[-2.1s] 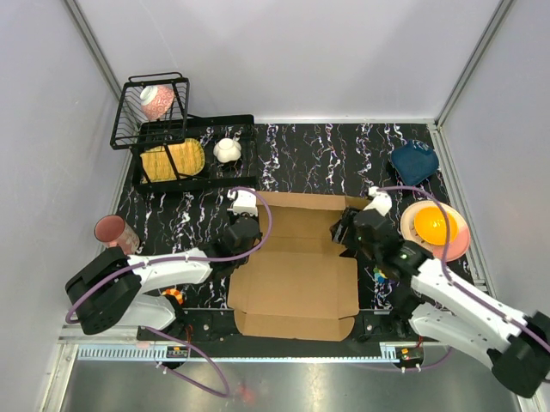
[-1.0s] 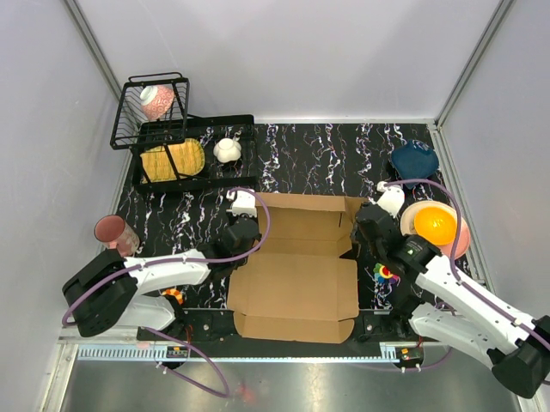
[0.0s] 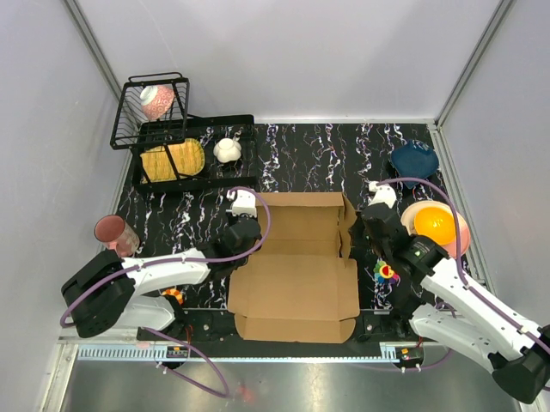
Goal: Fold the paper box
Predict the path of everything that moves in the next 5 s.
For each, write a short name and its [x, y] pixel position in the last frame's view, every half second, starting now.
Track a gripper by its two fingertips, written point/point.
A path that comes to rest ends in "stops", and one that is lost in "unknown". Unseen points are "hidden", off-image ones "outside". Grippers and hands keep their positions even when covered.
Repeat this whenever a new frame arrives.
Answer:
robot's right gripper: [351, 229]/[351, 229] [336, 228]/[337, 229] [330, 229]/[348, 229] [377, 211]/[383, 213] [351, 231]/[363, 234] [333, 228]/[350, 229] [331, 220]/[346, 221] [336, 220]/[346, 220] [345, 220]/[346, 220] [344, 224]/[347, 224] [330, 225]/[357, 225]

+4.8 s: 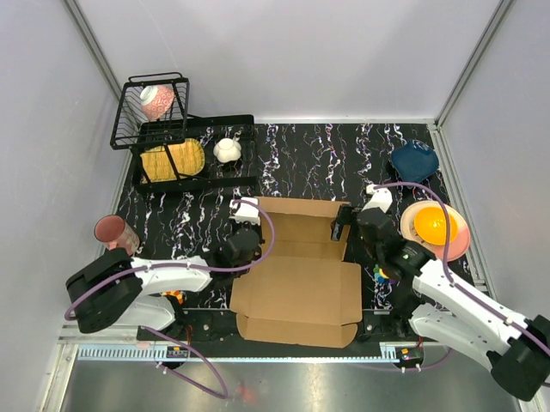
brown cardboard box: [297, 272] [304, 264] [305, 261] [304, 262] [304, 262] [304, 262] [304, 262] [303, 262] stops
robot's left gripper: [255, 215]/[255, 215] [258, 210]/[258, 210] [259, 210]/[259, 210] [258, 211]/[261, 211] [242, 217]/[263, 221] [232, 199]/[257, 200] [258, 201]/[271, 201] [261, 202]/[266, 201] stops
robot's right gripper: [334, 223]/[361, 225] [336, 218]/[363, 219] [343, 195]/[368, 202] [336, 198]/[353, 203] [339, 199]/[354, 204] [339, 199]/[354, 204] [338, 199]/[353, 204] [342, 203]/[355, 208] [344, 206]/[355, 212] [346, 204]/[355, 212] [347, 215]/[363, 227]

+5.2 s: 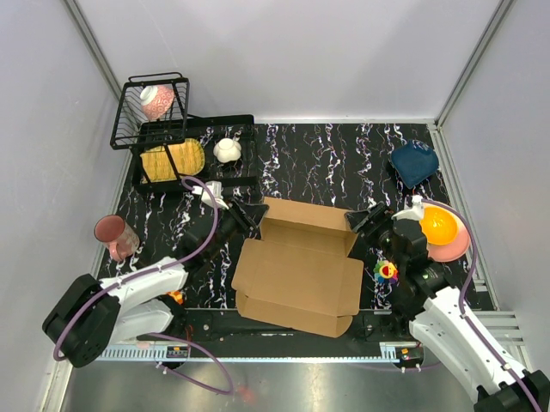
brown cardboard box: [300, 267] [300, 265] [300, 267] [299, 266] [299, 265] [299, 265] [299, 265] [299, 265] [285, 240] [275, 188] [310, 208]
robot's left gripper: [258, 207]/[267, 206] [260, 204]/[269, 203] [252, 208]/[267, 205] [230, 193]/[250, 189] [197, 217]/[215, 210] [195, 222]/[214, 215] [195, 222]/[214, 215] [196, 223]/[215, 217] [178, 213]/[197, 205] [152, 198]/[169, 190] [165, 197]/[180, 190]
robot's right gripper: [347, 214]/[361, 224] [352, 215]/[357, 219] [349, 208]/[368, 217] [340, 173]/[369, 172] [292, 225]/[309, 203] [299, 234]/[309, 212] [302, 220]/[308, 206] [306, 209]/[307, 207] [309, 194]/[309, 194] [382, 166]/[382, 166] [348, 245]/[348, 245]

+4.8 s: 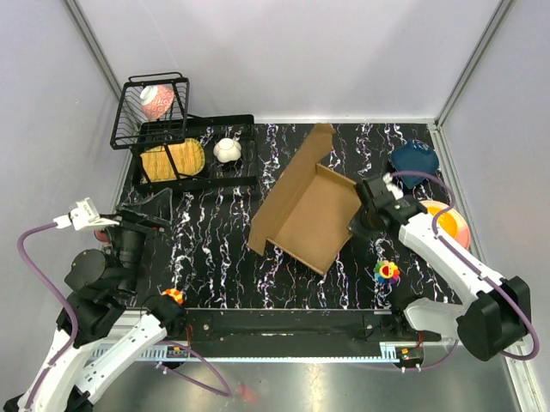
brown cardboard box: [308, 203] [315, 220] [317, 225] [319, 221] [316, 201] [321, 194] [327, 191] [325, 184] stops
robot's left gripper: [153, 196]/[168, 188] [200, 202]/[214, 199] [250, 236]/[259, 245] [295, 272]/[303, 284] [281, 200]/[295, 202] [286, 174]/[302, 174] [286, 157]/[303, 157] [287, 167]/[304, 166] [278, 186]/[295, 185] [249, 197]/[267, 196] [178, 244]/[198, 230]
robot's right gripper: [352, 232]/[352, 232] [334, 246]/[334, 246] [329, 253]/[329, 253] [327, 251]/[327, 251] [327, 252]/[327, 252] [324, 248]/[332, 261] [328, 229]/[342, 244] [332, 230]/[347, 241] [329, 207]/[347, 213] [322, 201]/[340, 204] [316, 205]/[334, 206]

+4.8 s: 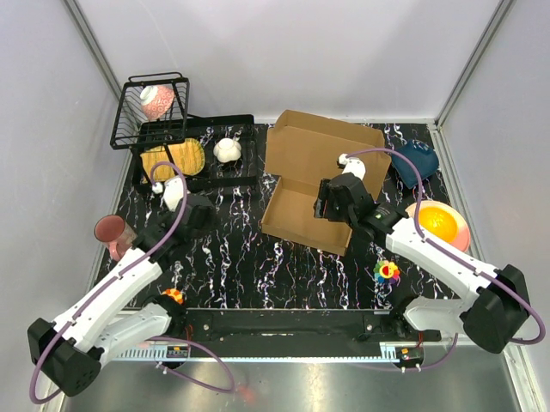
rainbow flower toy: [387, 272] [387, 272] [387, 272] [387, 272] [387, 272] [387, 272] [387, 272] [386, 272] [385, 270] [383, 269] [378, 247]
robot's left gripper: [192, 226]/[214, 215] [174, 271]/[193, 257] [173, 284]/[196, 264] [168, 276]/[185, 256] [176, 271]/[196, 254] [208, 252]/[230, 238] [213, 258]/[234, 244] [215, 261]/[236, 247] [217, 265]/[238, 252] stops
robot's right gripper: [316, 205]/[334, 206] [315, 208]/[333, 208] [317, 213]/[335, 212] [311, 226]/[329, 225] [326, 215]/[346, 215] [372, 240]/[388, 252] [377, 265]/[390, 282] [388, 265]/[396, 276] [385, 263]/[392, 273] [385, 263]/[391, 271] [389, 256]/[396, 265]

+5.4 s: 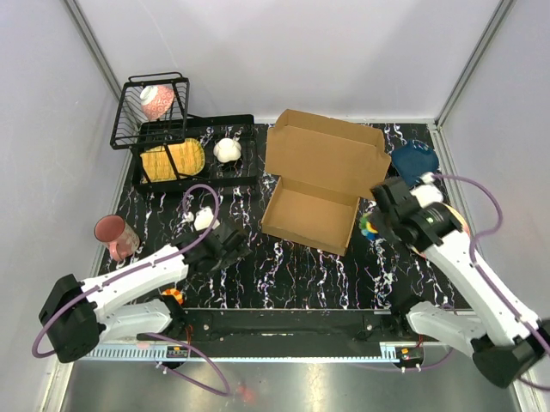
rainbow flower toy: [372, 227] [318, 201] [314, 211] stops
robot's left gripper: [222, 261]/[244, 249] [215, 260]/[237, 246] [211, 262]/[233, 248] [211, 254]/[236, 241] [213, 176]/[239, 165] [235, 131]/[257, 136] [246, 131]/[263, 140] [260, 132]/[273, 142] [273, 133]/[280, 140] [279, 143]/[279, 143] [276, 151]/[277, 152]
robot's right gripper: [372, 219]/[380, 227] [316, 195]/[325, 199] [310, 197]/[323, 202] [311, 186]/[328, 190] [370, 188]/[394, 195] [385, 184]/[411, 193] [371, 186]/[396, 193] [374, 194]/[400, 200] [371, 197]/[396, 203] [371, 199]/[396, 205] [374, 190]/[402, 196]

